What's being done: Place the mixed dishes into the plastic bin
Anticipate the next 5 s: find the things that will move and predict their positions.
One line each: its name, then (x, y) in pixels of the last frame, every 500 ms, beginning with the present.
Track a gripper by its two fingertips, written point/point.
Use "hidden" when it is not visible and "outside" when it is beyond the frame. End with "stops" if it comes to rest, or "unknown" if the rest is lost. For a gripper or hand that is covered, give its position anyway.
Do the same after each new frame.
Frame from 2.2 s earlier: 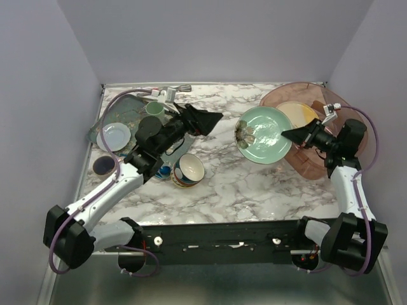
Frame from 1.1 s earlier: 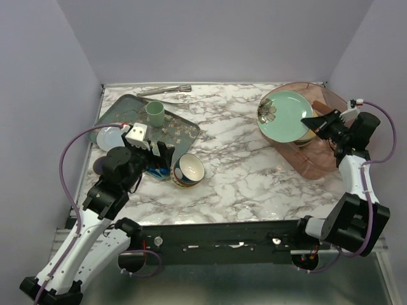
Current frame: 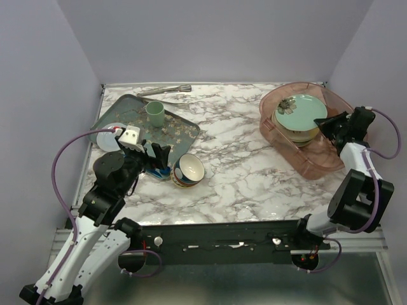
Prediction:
green plate with flower: (301, 112) (300, 116) (299, 118) stops
robot's left gripper: (147, 140)/(170, 146) (146, 139)/(168, 145) (145, 139)/(167, 145) (144, 139)/(167, 144) (144, 139)/(167, 144) (144, 139)/(167, 144) (145, 139)/(168, 144) (152, 142)/(174, 147) (161, 152)/(180, 155) (171, 159)/(192, 164) (169, 163)/(187, 168)
robot's right gripper: (317, 121)/(317, 121) (316, 125)/(316, 125) (314, 120)/(316, 125) (309, 115)/(317, 126) (306, 116)/(318, 128) (307, 117)/(320, 128) (306, 107)/(323, 115) (283, 121)/(296, 113) (280, 128)/(292, 115) (280, 131)/(290, 117) (280, 132)/(290, 118)

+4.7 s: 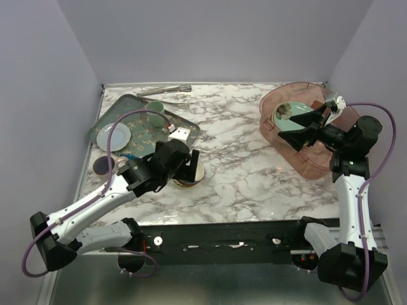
teal bowl with cream interior: (189, 168) (189, 168) (190, 170) (193, 170) (202, 161) (223, 153) (242, 146) (246, 144) (246, 146) (250, 145) (263, 140)
robot's left gripper: (171, 164)/(193, 169) (173, 163)/(185, 167) (176, 164)/(180, 165) (179, 164)/(179, 164) (188, 154)/(188, 154) (211, 149)/(211, 149) (226, 142)/(226, 142) (230, 140)/(230, 140) (222, 139)/(234, 139) (207, 138)/(228, 145) (184, 143)/(206, 155)
robot's right gripper: (280, 132)/(290, 118) (280, 132)/(290, 118) (280, 132)/(290, 118) (280, 132)/(289, 118) (274, 135)/(281, 122) (254, 143)/(261, 129) (246, 143)/(256, 133) (252, 136)/(252, 136) (251, 137)/(251, 137) (253, 138)/(253, 138) (269, 131)/(269, 131)

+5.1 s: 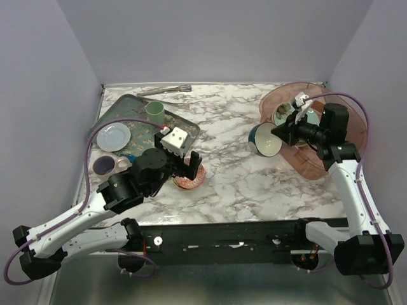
teal bowl with cream interior: (265, 139) (271, 133) (280, 115) (293, 107) (296, 107) (294, 113) stops
robot's left gripper: (180, 146)/(201, 158) (172, 154)/(193, 166) (168, 152)/(190, 164) (168, 151)/(189, 163) (168, 151)/(189, 162) (167, 150)/(188, 162) (168, 151)/(189, 162) (167, 150)/(188, 162) (167, 150)/(188, 160) (173, 152)/(192, 161) (181, 153)/(194, 160)
robot's right gripper: (272, 130)/(272, 130) (280, 124)/(280, 124) (292, 110)/(292, 110) (306, 107)/(306, 107) (308, 109)/(308, 109) (306, 116)/(306, 116) (305, 114)/(307, 115) (304, 112)/(309, 113) (304, 101)/(313, 101) (288, 113)/(297, 108) (276, 133)/(281, 125)

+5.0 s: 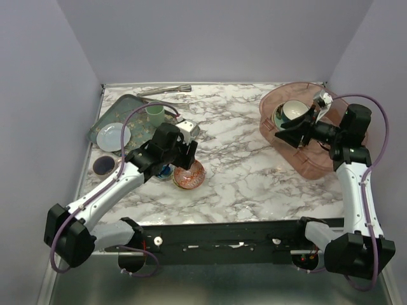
red patterned bowl: (189, 173) (189, 173) (190, 173) (193, 172) (195, 170) stops
robot's left gripper: (182, 153)/(194, 160) (182, 155)/(189, 159) (183, 159)/(187, 161) stops
robot's right gripper: (275, 133)/(281, 125) (271, 137)/(275, 128) (270, 138)/(274, 129) (269, 138)/(273, 129) (269, 139)/(273, 130) (264, 141)/(267, 132) (257, 144)/(260, 136) (230, 161)/(232, 153) (206, 167)/(214, 160) (205, 166)/(209, 163) (206, 165)/(206, 165)

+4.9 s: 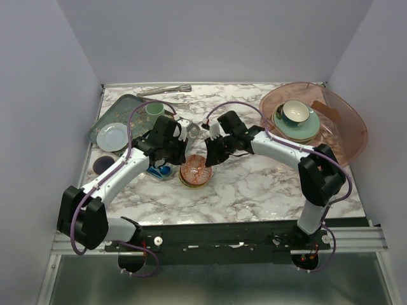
red patterned bowl: (196, 170) (198, 171) (203, 173) (215, 162) (245, 137) (270, 122) (286, 113) (295, 110) (298, 110) (300, 109) (301, 108)
robot's left gripper: (185, 160)/(185, 160) (185, 160)/(186, 160) (178, 148)/(192, 154) (163, 138)/(184, 145) (162, 138)/(183, 146) stops
robot's right gripper: (206, 166)/(207, 165) (206, 163)/(206, 163) (209, 164)/(209, 164) (218, 156)/(218, 156) (254, 126)/(254, 126) (283, 118)/(283, 118) (299, 114)/(299, 114) (307, 114)/(307, 114) (309, 120)/(309, 120) (311, 117)/(311, 117) (310, 116)/(310, 116)

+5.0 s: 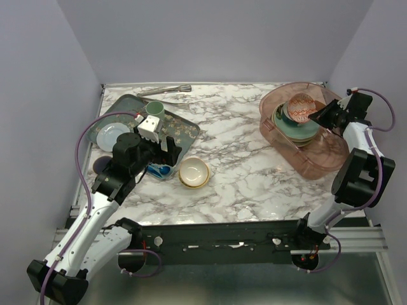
robot's left gripper: (161, 140)/(181, 147) (161, 140)/(181, 147) (160, 140)/(181, 147) (160, 140)/(181, 147) (160, 140)/(180, 147) (164, 143)/(184, 150) (167, 145)/(186, 152) (168, 147)/(187, 153) (173, 161)/(193, 167) (174, 169)/(194, 176) (179, 167)/(192, 172)
robot's right gripper: (310, 116)/(310, 116) (310, 116)/(310, 116) (309, 115)/(310, 116) (306, 111)/(311, 117) (300, 105)/(309, 109) (297, 109)/(305, 107) (277, 128)/(287, 115) (273, 146)/(281, 129) stops

